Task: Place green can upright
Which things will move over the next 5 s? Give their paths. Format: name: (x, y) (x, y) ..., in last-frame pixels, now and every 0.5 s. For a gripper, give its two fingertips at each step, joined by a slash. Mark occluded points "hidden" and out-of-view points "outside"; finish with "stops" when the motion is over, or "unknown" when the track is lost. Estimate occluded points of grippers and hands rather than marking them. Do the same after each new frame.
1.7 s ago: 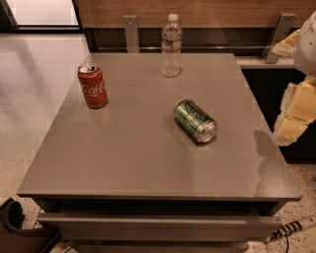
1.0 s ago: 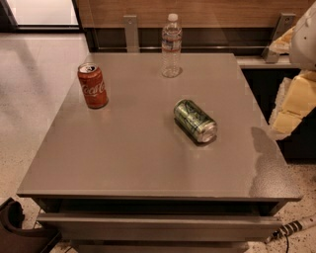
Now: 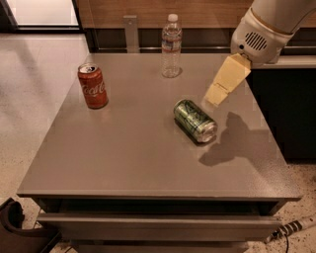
robot gripper: (207, 106)/(240, 60) (195, 106)/(240, 71) (184, 106)/(241, 83) (176, 109)/(241, 91) (171, 121)/(231, 93) (167, 124)/(222, 94) (167, 126)/(218, 98) (170, 126)/(214, 104) (180, 124)/(205, 110) (179, 123)/(204, 109) (181, 119)/(205, 105)

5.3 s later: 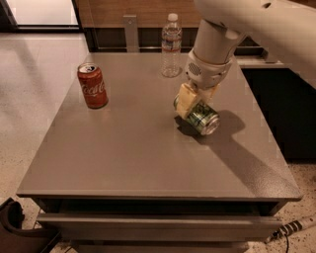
green can: (197, 113) (208, 97) (217, 90) (224, 87) (224, 90) (212, 97) (201, 102) (193, 104) (192, 107) (196, 111) (202, 115)
robot gripper: (183, 116)/(206, 101) (193, 99)/(211, 86) (203, 92)/(217, 78) (212, 89)/(223, 74) (213, 92)/(223, 77) (203, 100)/(212, 83) (192, 107)/(200, 89) (185, 109)/(193, 91) (186, 111)/(193, 94) (191, 114)/(198, 99) (197, 120)/(204, 104)

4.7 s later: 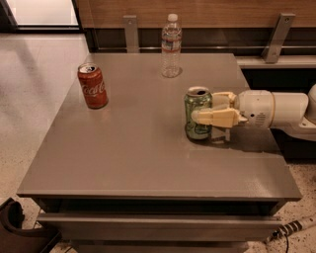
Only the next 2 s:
green can: (198, 113) (203, 116) (204, 117) (203, 115) (201, 114)
robot gripper: (194, 116)/(200, 101) (198, 122)/(206, 105) (199, 124)/(208, 105) (197, 124)/(206, 105) (195, 124)/(205, 104)

